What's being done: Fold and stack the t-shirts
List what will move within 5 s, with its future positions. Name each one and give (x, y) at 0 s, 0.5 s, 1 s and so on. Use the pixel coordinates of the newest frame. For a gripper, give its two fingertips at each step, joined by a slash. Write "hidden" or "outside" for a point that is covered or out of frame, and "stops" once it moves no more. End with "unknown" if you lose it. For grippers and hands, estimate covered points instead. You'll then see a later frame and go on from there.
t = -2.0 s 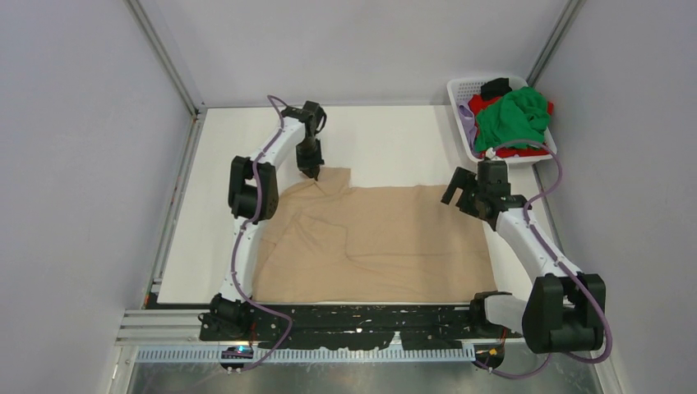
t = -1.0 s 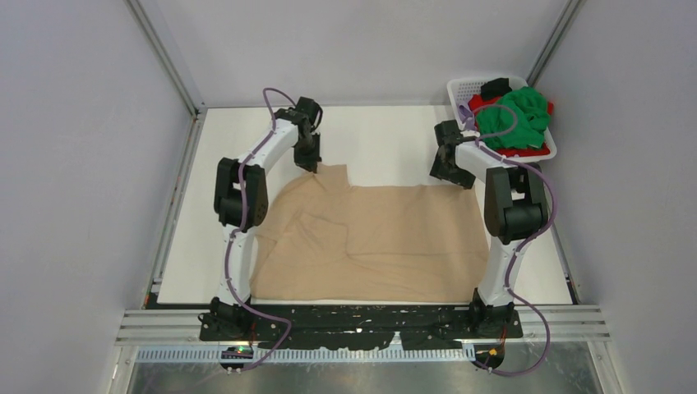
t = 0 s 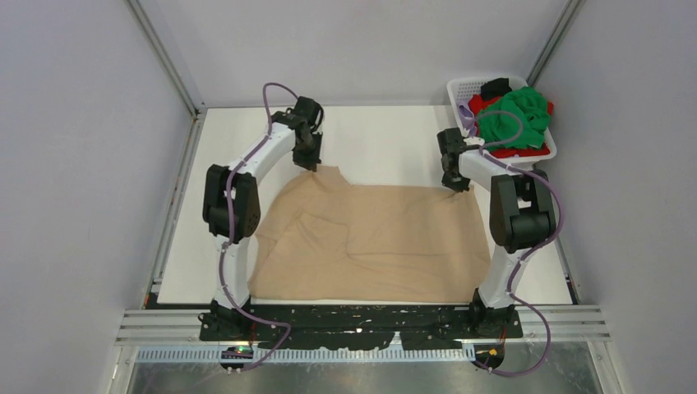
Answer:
tan t-shirt: (371, 242) (371, 244) (370, 256) (370, 262) stops
robot's left gripper: (315, 170)/(315, 170) (313, 182)/(314, 183) (305, 207)/(305, 208) (299, 241)/(300, 242) (282, 256)/(312, 259) (294, 221)/(324, 219) (308, 259)/(334, 260) (293, 230)/(321, 227) (309, 249)/(335, 248) (311, 269)/(338, 277) (283, 252)/(312, 248)
robot's right gripper: (458, 190)/(459, 190) (457, 197)/(458, 197) (466, 213)/(467, 213) (465, 236)/(468, 237) (459, 235)/(494, 247) (435, 215)/(467, 225) stops

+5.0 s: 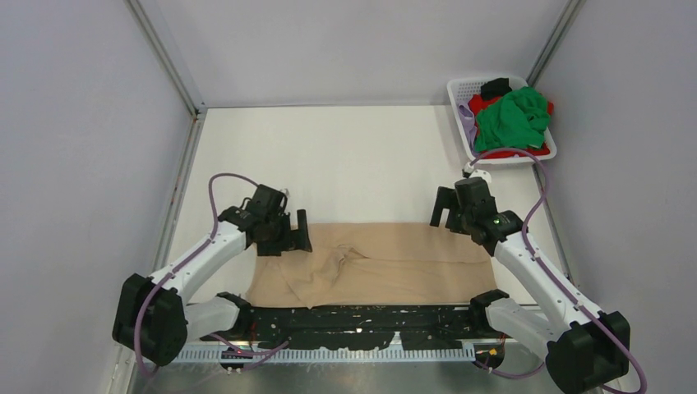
tan t-shirt: (370, 264) (368, 257) (355, 227) (355, 226) (356, 227) (356, 227) (358, 219) (358, 191) stops
robot's left gripper: (281, 253)/(311, 249) (282, 238)/(307, 225) (284, 157)/(306, 141) (327, 185)/(353, 176) (326, 217)/(350, 207) (320, 194)/(345, 186) (319, 194)/(338, 174) (347, 147)/(359, 124) (349, 143)/(361, 121) (300, 166)/(326, 154) (294, 272)/(320, 265)
robot's right gripper: (434, 218)/(465, 224) (416, 224)/(445, 226) (415, 232)/(444, 235) (414, 234)/(442, 236) (415, 237)/(443, 240) (415, 237)/(444, 240) (411, 237)/(439, 240) (368, 258)/(389, 251) (356, 264)/(376, 248) (377, 252)/(403, 243) (382, 264)/(401, 261)

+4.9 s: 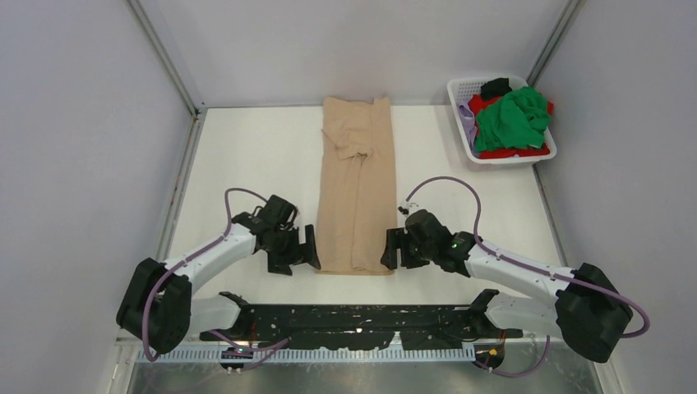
tan t-shirt: (356, 187) (356, 187) (356, 187) (357, 194) (358, 186) (358, 171) (358, 163) stops
robot's left gripper: (292, 272)/(319, 266) (309, 273)/(323, 269) (317, 274)/(320, 273) (318, 278)/(318, 278) (328, 265)/(329, 265) (332, 197)/(333, 196) (330, 167)/(330, 167) (318, 167)/(342, 159) (304, 190)/(330, 182) (310, 216)/(329, 207) (322, 215)/(324, 214)
robot's right gripper: (382, 263)/(402, 260) (387, 268)/(395, 268) (388, 269)/(391, 269) (388, 276)/(389, 275) (382, 263)/(384, 263) (387, 200)/(388, 200) (389, 173)/(390, 173) (381, 165)/(397, 170) (389, 172)/(413, 179) (387, 207)/(409, 215) (386, 209)/(403, 217)

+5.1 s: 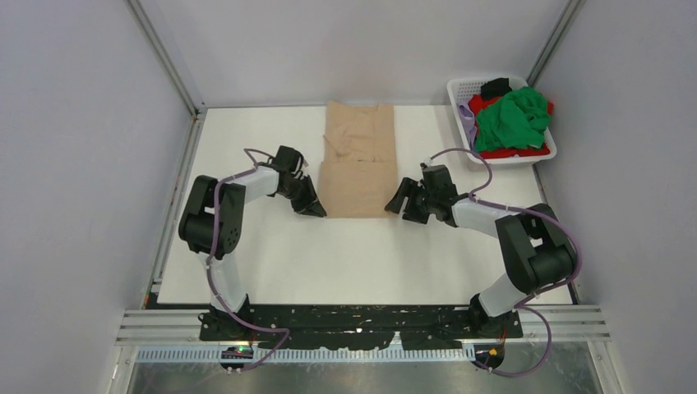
tan t-shirt: (358, 161) (358, 161) (353, 198) (351, 210) (351, 206) (352, 200) (351, 195) stops
robot's left gripper: (323, 214)/(324, 214) (323, 214)/(324, 214) (307, 245)/(308, 245) (306, 245)/(306, 245) (310, 200)/(310, 200) (312, 178)/(313, 178) (316, 168)/(317, 168) (309, 167)/(330, 153) (322, 164)/(342, 150) (319, 171)/(338, 154) (307, 172)/(329, 157)
robot's right gripper: (385, 210)/(402, 216) (389, 215)/(390, 215) (386, 250)/(388, 250) (390, 243)/(391, 243) (391, 204)/(392, 204) (388, 179)/(389, 179) (384, 171)/(385, 172) (376, 158)/(393, 170) (367, 165)/(383, 173) (359, 157)/(374, 169) (366, 151)/(384, 161)

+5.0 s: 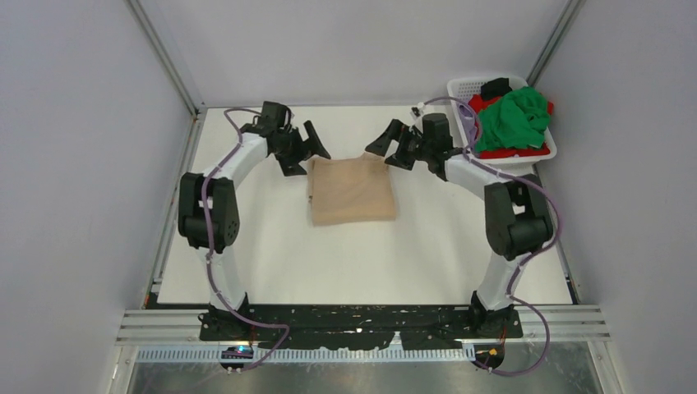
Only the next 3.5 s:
tan t-shirt: (352, 190) (353, 190) (339, 180) (296, 153) (256, 137) (243, 135) stops
robot's left gripper: (306, 172)/(329, 157) (306, 196)/(325, 184) (313, 181)/(314, 180) (266, 137)/(267, 137) (227, 124)/(228, 124) (197, 112)/(219, 106) (194, 96)/(222, 82) (269, 183)/(298, 174)
robot's right gripper: (367, 151)/(384, 161) (387, 181)/(408, 186) (397, 182)/(420, 186) (416, 178)/(444, 183) (420, 181)/(449, 187) (423, 179)/(451, 185) (429, 178)/(458, 186) (438, 195)/(466, 204)

